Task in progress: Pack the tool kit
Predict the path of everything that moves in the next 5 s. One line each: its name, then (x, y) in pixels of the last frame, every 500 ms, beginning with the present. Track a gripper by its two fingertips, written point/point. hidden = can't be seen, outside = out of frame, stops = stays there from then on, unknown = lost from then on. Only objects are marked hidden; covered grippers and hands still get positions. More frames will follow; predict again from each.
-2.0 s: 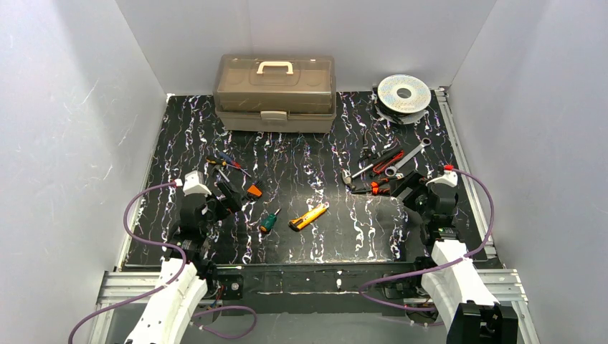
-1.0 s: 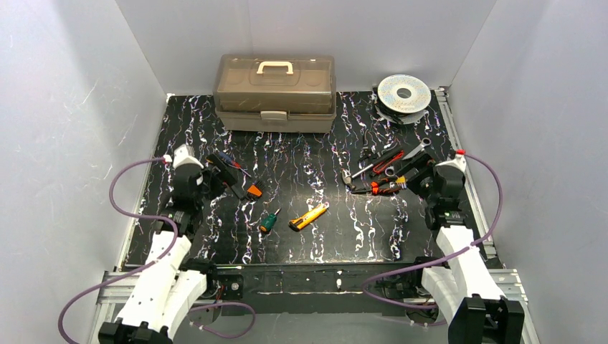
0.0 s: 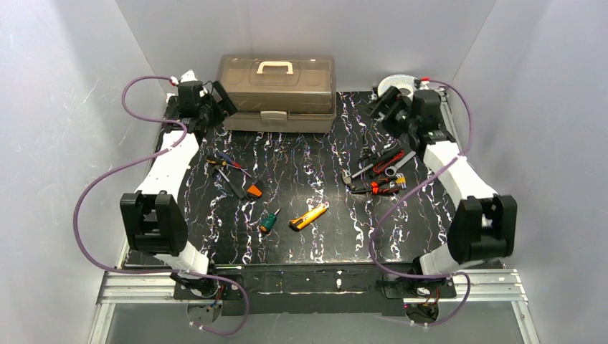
tan toolbox with translucent lid: (275, 93) (275, 93) (277, 95) (281, 100) (293, 110) (305, 120) (305, 120) (304, 118) (293, 117) (288, 118) (287, 118)
robot's left gripper: (213, 117)/(236, 105) (210, 82)/(233, 72) (216, 85)/(235, 77) (218, 94)/(228, 88) (252, 124)/(263, 120) (245, 131)/(270, 126) (225, 85)/(250, 80) (250, 83)/(269, 79) (259, 99)/(273, 93) (254, 119)/(270, 112) (252, 92)/(270, 87)
robot's right gripper: (361, 108)/(377, 122) (331, 91)/(348, 102) (323, 83)/(340, 94) (322, 85)/(338, 96) (352, 87)/(371, 100) (357, 90)/(377, 102) (358, 125)/(374, 140) (334, 137)/(343, 151) (323, 125)/(330, 138) (320, 119)/(327, 133) (323, 119)/(325, 133)

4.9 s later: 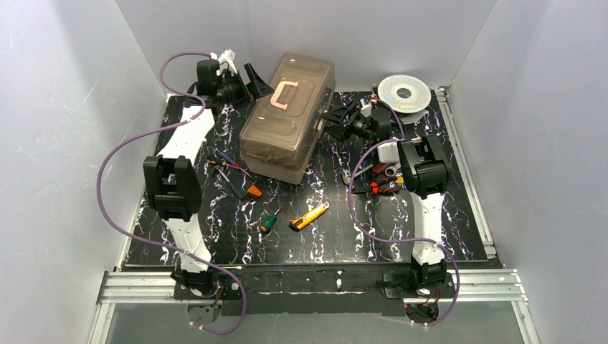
robot's left gripper: (257, 97)/(274, 90) (263, 104)/(277, 96) (263, 110)/(280, 103) (263, 110)/(281, 104) (264, 109)/(280, 102) (263, 109)/(280, 102) (263, 109)/(279, 103) (262, 110)/(280, 104) (255, 100)/(276, 95) (241, 77)/(263, 74) (251, 88)/(270, 82)
robot's right gripper: (321, 114)/(323, 127) (322, 117)/(322, 127) (325, 119)/(327, 125) (324, 121)/(326, 134) (324, 115)/(321, 128) (322, 118)/(322, 129) (322, 120)/(326, 130) (324, 124)/(330, 138) (344, 108)/(361, 117) (367, 111)/(385, 121) (343, 115)/(347, 127)

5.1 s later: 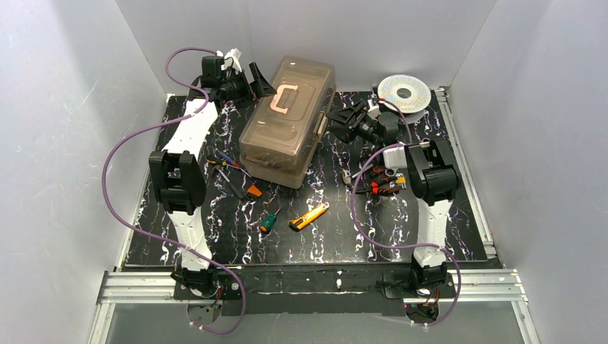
tan toolbox with translucent lid: (288, 122) (287, 122) (286, 122) (286, 122) (286, 122) (288, 122) (290, 124) (298, 129) stops
robot's left gripper: (260, 99)/(277, 92) (263, 101)/(280, 95) (263, 106)/(280, 100) (264, 106)/(280, 100) (264, 106)/(281, 100) (265, 107)/(283, 102) (262, 111)/(283, 107) (270, 129)/(292, 128) (243, 116)/(266, 107) (236, 114)/(256, 101) (233, 112)/(253, 99)
robot's right gripper: (328, 113)/(328, 127) (322, 116)/(322, 131) (322, 117)/(321, 128) (322, 117)/(324, 128) (323, 117)/(329, 128) (322, 121)/(329, 134) (341, 121)/(353, 134) (327, 109)/(348, 118) (296, 90)/(317, 95) (279, 99)/(300, 105) (271, 103)/(291, 108)

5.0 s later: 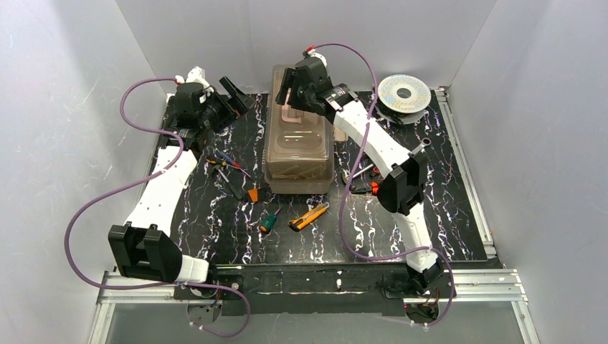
tan toolbox with translucent lid: (299, 129) (299, 129) (298, 129) (296, 129) (295, 128) (295, 128) (294, 130) (292, 128) (284, 124) (279, 123) (278, 122)
robot's left gripper: (235, 113)/(255, 100) (235, 112)/(255, 99) (245, 113)/(263, 100) (259, 103)/(271, 93) (266, 94)/(278, 85) (277, 99)/(288, 93) (285, 99)/(286, 98) (275, 93)/(275, 93) (247, 90)/(248, 90) stops
robot's right gripper: (276, 99)/(296, 104) (269, 104)/(288, 110) (273, 101)/(282, 108) (270, 99)/(276, 106) (273, 102)/(278, 107) (274, 103)/(279, 107) (271, 100)/(282, 109) (310, 83)/(322, 93) (329, 94)/(344, 101) (325, 99)/(340, 104) (318, 108)/(330, 111)

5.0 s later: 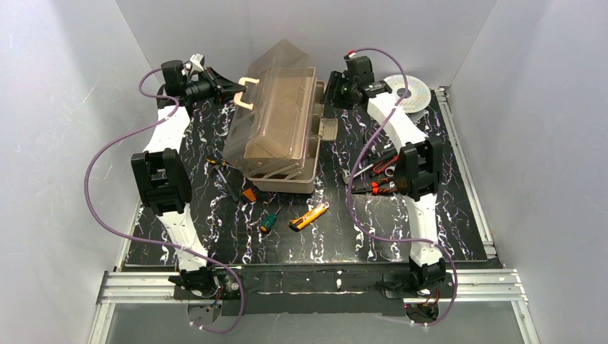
black and yellow screwdriver: (223, 163) (223, 163) (223, 163) (223, 163) (223, 163) (223, 163) (223, 163) (223, 163) (213, 158) (187, 144) (175, 125)
robot's left gripper: (245, 88)/(245, 88) (244, 88)/(244, 87) (218, 87)/(218, 86) (198, 107)/(200, 96) (201, 113)/(203, 98) (184, 143)/(194, 120) (198, 162)/(206, 141) (206, 167)/(210, 154) (205, 161)/(206, 158) (165, 135)/(167, 131) (143, 119)/(145, 115)
robot's right gripper: (321, 101)/(334, 105) (324, 113)/(325, 113) (330, 115)/(330, 115) (337, 116)/(337, 116) (347, 114)/(347, 114) stops

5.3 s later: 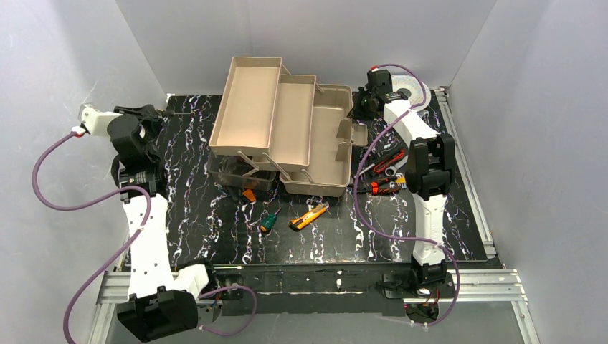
tan toolbox with translucent lid: (280, 127) (280, 127) (280, 127) (280, 127) (282, 127) (287, 127) (297, 125) stops
black and yellow screwdriver: (173, 114) (182, 98) (229, 120) (247, 130) (248, 131) (253, 127) (261, 119) stops
robot's left gripper: (146, 110)/(148, 106) (177, 84)/(179, 82) (218, 101)/(232, 94) (184, 103)/(207, 85) (187, 145)/(199, 123) (209, 155)/(216, 133) (222, 150)/(230, 130) (232, 148)/(239, 133) (239, 144)/(239, 143) (192, 135)/(192, 135) (206, 156)/(215, 135)
robot's right gripper: (351, 115)/(351, 115) (350, 115)/(351, 115) (350, 115)/(351, 115) (350, 115)/(351, 115) (352, 115)/(352, 116) (363, 113)/(363, 113) stops

